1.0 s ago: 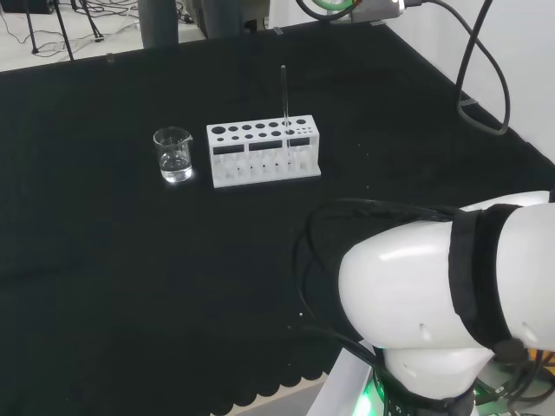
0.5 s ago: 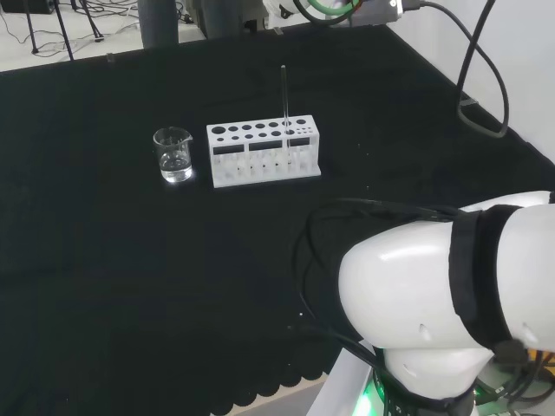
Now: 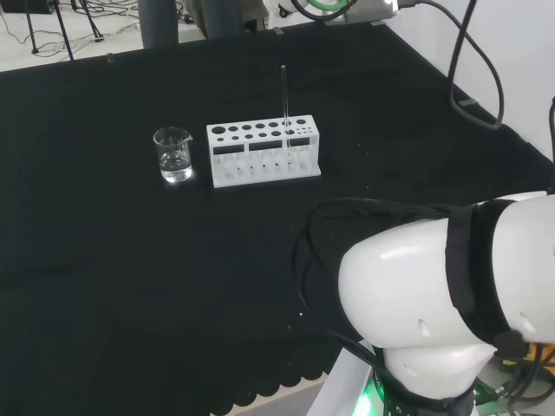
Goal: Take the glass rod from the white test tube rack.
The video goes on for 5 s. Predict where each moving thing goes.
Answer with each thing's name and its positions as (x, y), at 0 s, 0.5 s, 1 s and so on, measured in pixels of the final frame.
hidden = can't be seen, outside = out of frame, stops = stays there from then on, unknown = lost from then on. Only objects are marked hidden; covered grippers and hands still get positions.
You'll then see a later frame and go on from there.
robot's hand: outside outside outside outside outside (276, 8) (274, 31) (275, 44) (279, 63) (274, 74) (291, 92)

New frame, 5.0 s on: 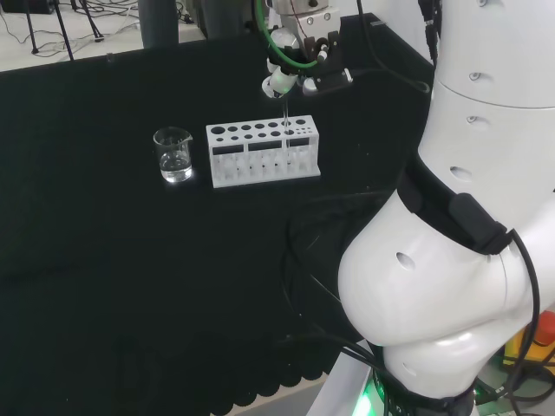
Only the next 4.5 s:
clear glass rod: (285, 115) (284, 115) (284, 115) (285, 115) (285, 115) (285, 114) (286, 109) (287, 104) (290, 84) (286, 41)
robot's hand: (291, 92) (290, 87) (291, 85) (290, 86) (284, 88) (285, 90) (283, 91) (291, 76) (300, 57) (299, 4)

